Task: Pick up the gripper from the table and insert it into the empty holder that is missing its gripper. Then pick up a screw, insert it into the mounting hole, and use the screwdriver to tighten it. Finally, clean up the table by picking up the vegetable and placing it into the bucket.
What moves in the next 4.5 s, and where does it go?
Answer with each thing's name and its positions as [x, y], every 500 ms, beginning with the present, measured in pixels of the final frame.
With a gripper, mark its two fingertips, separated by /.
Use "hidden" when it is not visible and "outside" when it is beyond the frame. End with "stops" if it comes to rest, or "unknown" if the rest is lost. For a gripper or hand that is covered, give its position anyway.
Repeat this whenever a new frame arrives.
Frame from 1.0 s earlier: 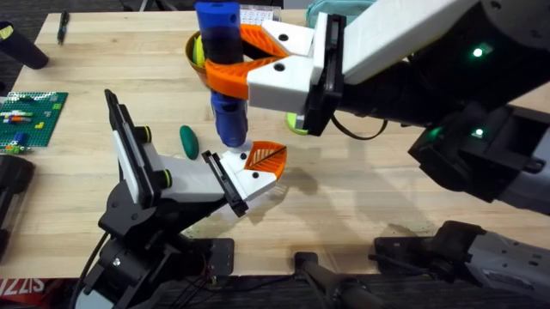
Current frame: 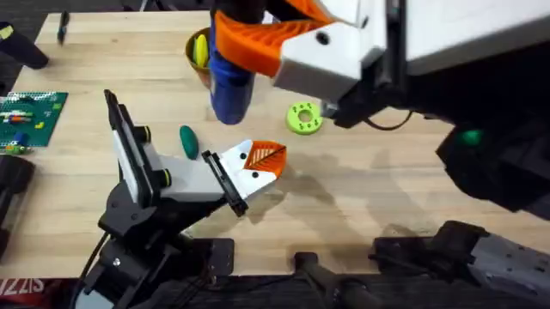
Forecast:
blue and black electric screwdriver: [236, 39] [235, 50] [233, 60] [232, 71] [235, 65] [236, 65] [234, 73] [233, 77] stops
right gripper: [217, 22]/[241, 0] [217, 39]/[236, 10] [216, 56]/[231, 21] [216, 73]/[227, 31] [218, 70]/[231, 23] [219, 69]/[232, 23] [217, 73]/[229, 32] [217, 77]/[228, 36] stops

